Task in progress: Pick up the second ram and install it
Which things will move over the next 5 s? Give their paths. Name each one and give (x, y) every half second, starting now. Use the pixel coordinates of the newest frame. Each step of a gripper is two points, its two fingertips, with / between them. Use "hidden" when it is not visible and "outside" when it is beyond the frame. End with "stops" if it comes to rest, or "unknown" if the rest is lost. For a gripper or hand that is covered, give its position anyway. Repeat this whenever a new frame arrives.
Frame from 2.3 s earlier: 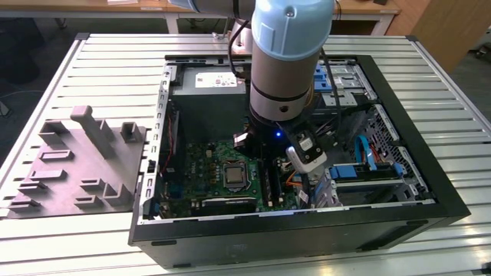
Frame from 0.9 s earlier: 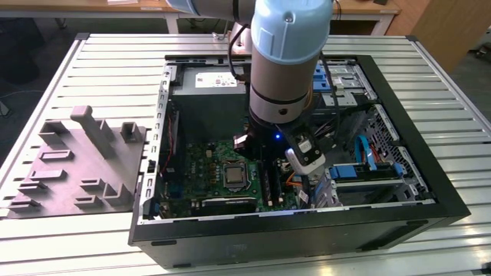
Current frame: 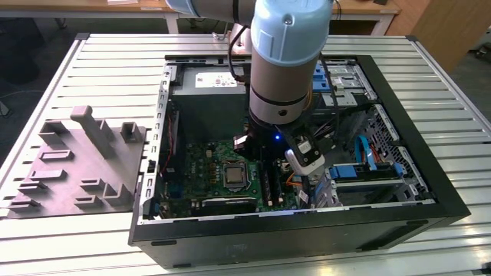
gripper: (268, 169)/(268, 170) (268, 169)/(268, 170) (269, 170)/(267, 170) (270, 168)/(266, 168) (272, 163)/(267, 163) (273, 158)/(268, 158) stops

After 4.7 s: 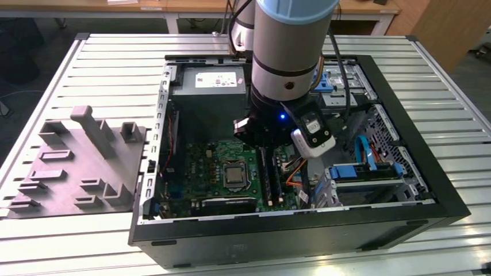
gripper: (270, 157)/(270, 157) (270, 156)/(270, 156) (269, 152)/(269, 152) (269, 151)/(269, 151) (268, 152)/(268, 152) (267, 150)/(267, 150) stops

